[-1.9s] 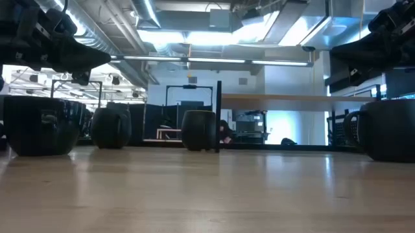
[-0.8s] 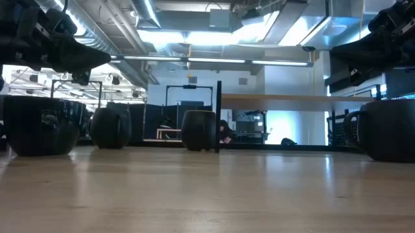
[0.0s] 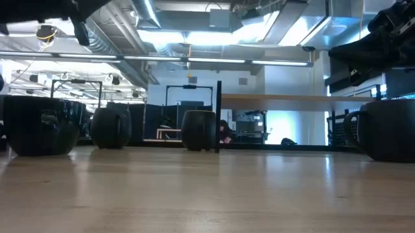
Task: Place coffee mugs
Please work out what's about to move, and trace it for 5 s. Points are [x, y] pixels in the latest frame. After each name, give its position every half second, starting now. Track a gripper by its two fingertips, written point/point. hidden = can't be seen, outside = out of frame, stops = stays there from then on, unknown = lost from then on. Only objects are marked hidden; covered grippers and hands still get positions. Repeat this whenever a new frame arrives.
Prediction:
glossy black mug: [44, 126] [44, 126] [44, 126] [44, 126] [44, 126] [47, 126] [121, 96] [181, 91] [207, 116] [222, 130] [227, 131]
robot's left gripper: outside [146, 18]/[146, 17] [136, 44]/[137, 38] [89, 78]/[98, 68] [67, 100]/[78, 95] [67, 122]/[73, 122] [135, 81]/[136, 80] [224, 77]/[226, 76] [233, 116]/[234, 116] [237, 117]/[243, 115] [242, 88]/[250, 81]
robot's right gripper: [330, 53]/[330, 54] [332, 34]/[332, 35] [331, 23]/[330, 25] [328, 36]/[327, 37] [327, 38]/[327, 40] [327, 41]/[326, 43] [326, 46]/[326, 47] [326, 47]/[326, 48] [326, 53]/[325, 55] [326, 56]/[325, 57] [326, 48]/[326, 50]

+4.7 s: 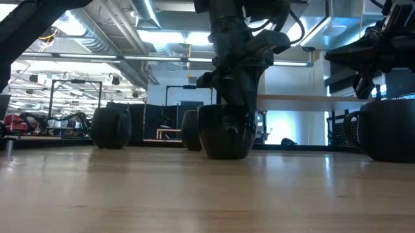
glossy black mug: [227, 131] [227, 131] [227, 131] [227, 131] [227, 131] [227, 131] [227, 131] [226, 131] [228, 114] [236, 72] [244, 30]
robot's left gripper: [241, 117]/[250, 114] [236, 48]/[239, 39] [183, 19]/[180, 7] [148, 40]/[144, 30] [148, 42]/[142, 33] [145, 45]/[139, 36] [145, 45]/[139, 36] [146, 45]/[141, 36] [147, 45]/[141, 36] [138, 30]/[132, 17] [139, 8]/outside
robot's right gripper: [326, 55]/[326, 56] [327, 41]/[327, 43] outside/[294, 18] [266, 29]/[264, 47] [252, 102]/[254, 110] [242, 127]/[245, 132] [222, 132]/[227, 136] [212, 134]/[216, 136] [212, 127]/[213, 127] [219, 46]/[219, 47] [237, 11]/[237, 12]

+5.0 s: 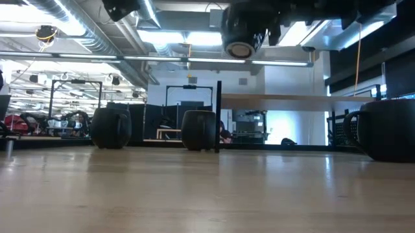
glossy black mug: [244, 30] [246, 55] [241, 74] [237, 82] stops
robot's left gripper: [139, 8]/outside [147, 18]/[145, 8] [151, 23]/[151, 16] stops
robot's right gripper: [237, 11]/[237, 12] [241, 43]/[241, 43] [237, 65]/[237, 65] [232, 75]/[232, 76] [232, 76]/[232, 76] [232, 77]/[232, 77] [232, 79]/[232, 80] [233, 80]/[233, 84] [238, 82]/[239, 86] [253, 63]/[254, 68] outside/[255, 9]

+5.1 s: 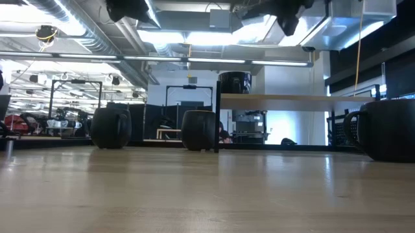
matte dark rounded mug: hidden hidden hidden hidden hidden [121, 61] [165, 99] [192, 122] [193, 124] stops
robot's left gripper: [149, 21]/[147, 12] [56, 31]/[40, 16] outside outside outside [143, 71]/[142, 70] [181, 99]/[181, 99] [193, 116]/[193, 116] [194, 114]/[194, 115] [190, 62]/[189, 60] [148, 38]/[146, 33]
robot's right gripper: outside/[254, 8] outside/[262, 16] [268, 1]/[266, 20] [270, 4]/[268, 23] [274, 15]/[272, 33] [269, 40]/[270, 51] [273, 66]/[276, 73] [287, 89]/[285, 98] [285, 83]/[283, 95] [257, 92]/[255, 104] [220, 107]/[221, 118]

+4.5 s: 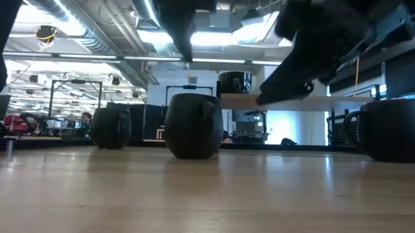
matte dark rounded mug: [194, 126] [194, 126] [194, 126] [203, 108] [218, 78] [233, 47] [250, 38] [267, 42] [280, 49] [277, 62] [274, 76]
robot's left gripper: [190, 62]/[189, 60] [148, 38]/[146, 33] [134, 37]/[132, 31] [137, 38]/[136, 33] [137, 38]/[135, 33] [138, 35]/[136, 29] [154, 27]/[153, 21] [168, 23]/[170, 17] [170, 26]/[171, 21] stops
robot's right gripper: [257, 92]/[255, 104] [220, 107]/[221, 118] [200, 114]/[201, 125] [186, 119]/[188, 123] [188, 100]/[188, 100] [216, 20]/[216, 21] outside/[259, 1] [274, 16]/[273, 17] [276, 35]/[276, 35] [274, 57]/[274, 58] [270, 67]/[270, 67]

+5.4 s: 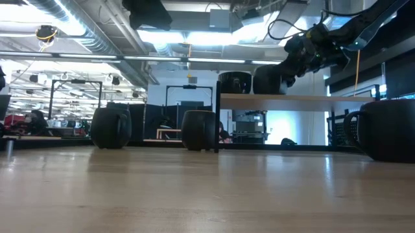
robot's left gripper: [171, 29]/[172, 23] [171, 29]/[172, 23] [171, 29]/[172, 23] [171, 29]/[172, 23] [171, 29]/[172, 24] [171, 29]/[172, 24] [171, 29]/[172, 24] [170, 30]/[172, 25] [162, 29]/[161, 23] [144, 27]/[140, 20] [146, 29]/[143, 22]
robot's right gripper: [267, 71]/[267, 71] [267, 73]/[267, 74] [268, 77]/[267, 79] [270, 77]/[270, 82] [279, 79]/[280, 83] [283, 73]/[283, 78] [285, 71]/[285, 76] [297, 32]/[294, 42] [310, 29]/[309, 43] [374, 64]/[384, 73] [382, 102]/[391, 105]

